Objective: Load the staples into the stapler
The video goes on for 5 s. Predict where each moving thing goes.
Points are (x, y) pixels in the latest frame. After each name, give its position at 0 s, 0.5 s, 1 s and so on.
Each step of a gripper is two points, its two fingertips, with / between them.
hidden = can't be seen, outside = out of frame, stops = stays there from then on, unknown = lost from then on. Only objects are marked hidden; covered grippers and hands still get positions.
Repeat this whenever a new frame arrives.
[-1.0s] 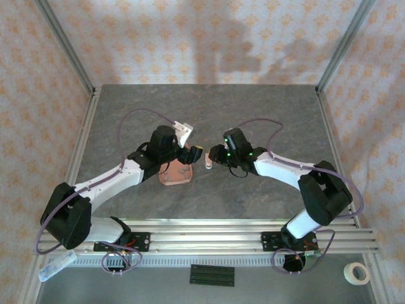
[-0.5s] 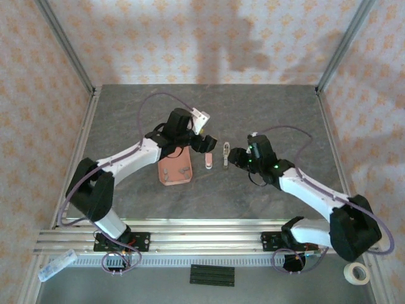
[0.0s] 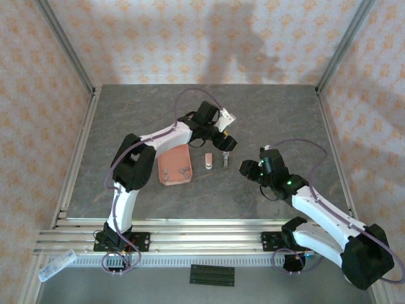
pink tray with staples: (174, 164) (174, 164) (174, 164) (174, 164) (174, 164) (174, 164) (174, 164) (174, 164) (175, 163) (180, 160) (181, 160)
robot's left gripper: (226, 135)/(235, 144) (234, 145)/(239, 155) (234, 152)/(237, 162) (230, 158)/(233, 169) (209, 153)/(217, 165) (200, 153)/(210, 164) (200, 151)/(211, 161) (182, 147)/(196, 150) (186, 150)/(201, 152) (200, 145)/(214, 149) (152, 116)/(177, 121)
robot's right gripper: (242, 166)/(249, 169) (246, 169)/(253, 172) (247, 169)/(254, 172) (246, 169)/(252, 172) (233, 162)/(240, 165) (227, 160)/(231, 162) (226, 160)/(231, 163) (228, 152)/(236, 156) (232, 157)/(240, 160) (234, 155)/(243, 159) (257, 136)/(277, 142)

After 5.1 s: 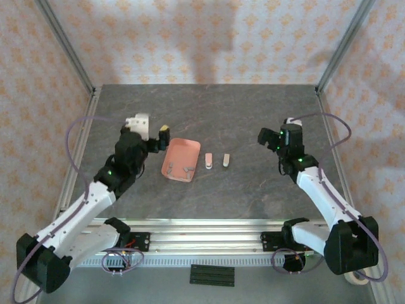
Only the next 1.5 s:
robot's left gripper: (138, 123)/(164, 126) (117, 150)/(141, 148) (115, 141)/(137, 137) (119, 141)/(141, 138)
robot's right gripper: (265, 132)/(287, 140) (286, 141)/(307, 151) (274, 142)/(295, 148) (274, 140)/(294, 145)

